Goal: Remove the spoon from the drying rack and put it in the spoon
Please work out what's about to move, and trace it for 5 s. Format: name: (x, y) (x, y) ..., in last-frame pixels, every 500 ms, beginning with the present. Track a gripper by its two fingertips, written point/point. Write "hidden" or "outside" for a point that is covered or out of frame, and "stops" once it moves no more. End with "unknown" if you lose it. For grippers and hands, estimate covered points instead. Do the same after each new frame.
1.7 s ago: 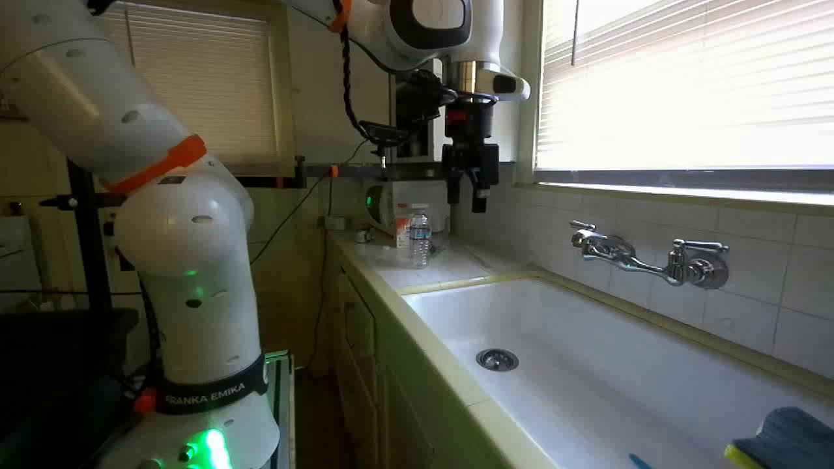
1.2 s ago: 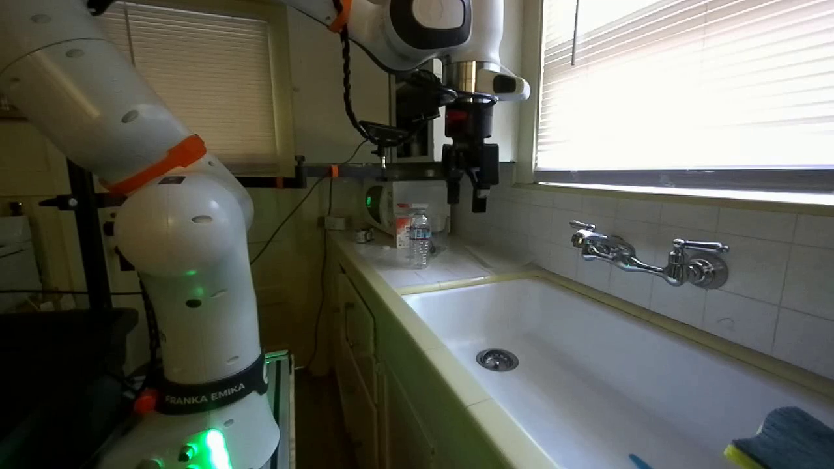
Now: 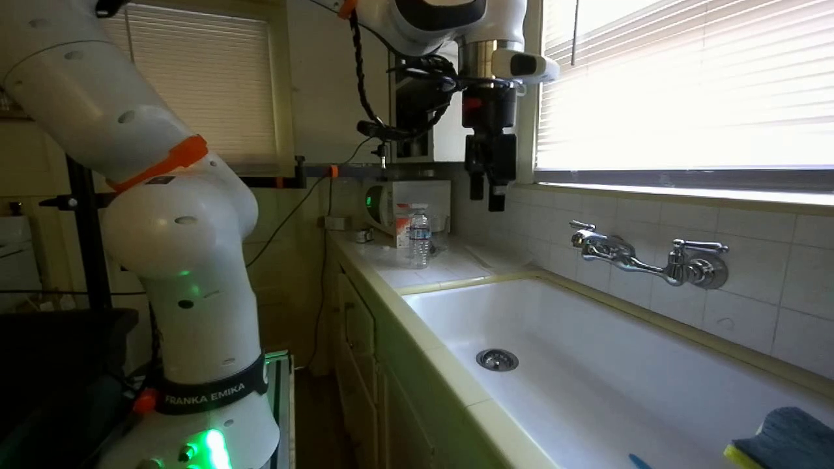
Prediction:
gripper: (497, 212)/(477, 202) (553, 210)/(532, 199) (604, 228)/(577, 217) (606, 224)/(580, 214) (709, 240)/(679, 220) (819, 289)/(772, 260) outside outside outside outside outside

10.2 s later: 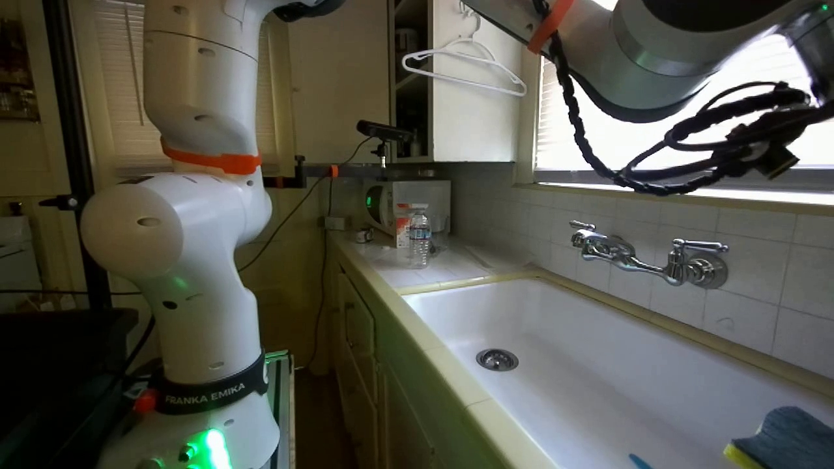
metal spoon: hidden hidden hidden hidden (726, 248) (675, 293) (645, 323) (625, 335) (616, 346) (610, 362) (605, 377)
gripper: outside outside outside outside (762, 221)/(756, 219) (711, 278)/(706, 275) (680, 311)/(675, 308) (653, 326)/(648, 323) (652, 328)/(647, 325) (641, 338)/(637, 335) (632, 365)/(627, 361)

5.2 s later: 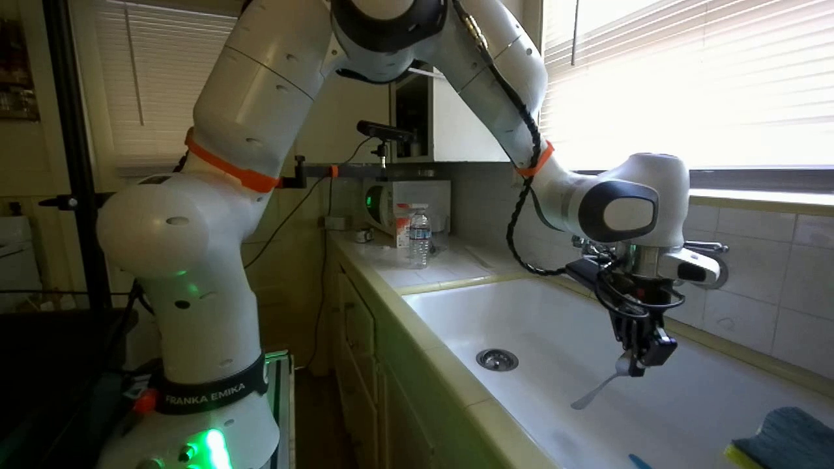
metal spoon: (603, 383) (613, 398) (623, 412) (631, 424) (627, 446) (623, 456) (627, 461) (633, 465) stops
gripper: (636, 377)/(632, 373) (647, 402)/(643, 398) (661, 412)/(656, 407) (681, 432)/(676, 427) (683, 465)/(678, 460) outside outside/(672, 467) outside/(667, 432) (708, 454)/(669, 417) (696, 434)/(657, 400) (675, 413)/(635, 383)

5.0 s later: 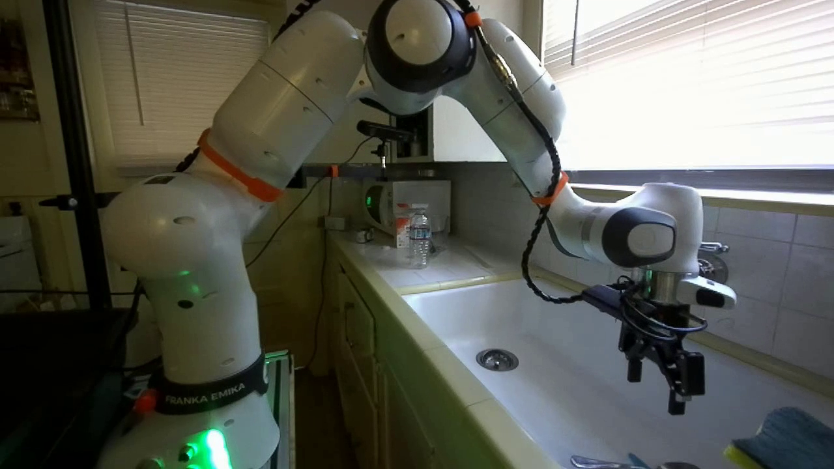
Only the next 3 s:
gripper: (675, 413)/(635, 383) (666, 400)/(624, 373) (657, 382)/(616, 356) (658, 364)/(616, 341) (664, 341)/(622, 320) (652, 332)/(611, 311) (649, 329)/(609, 309)

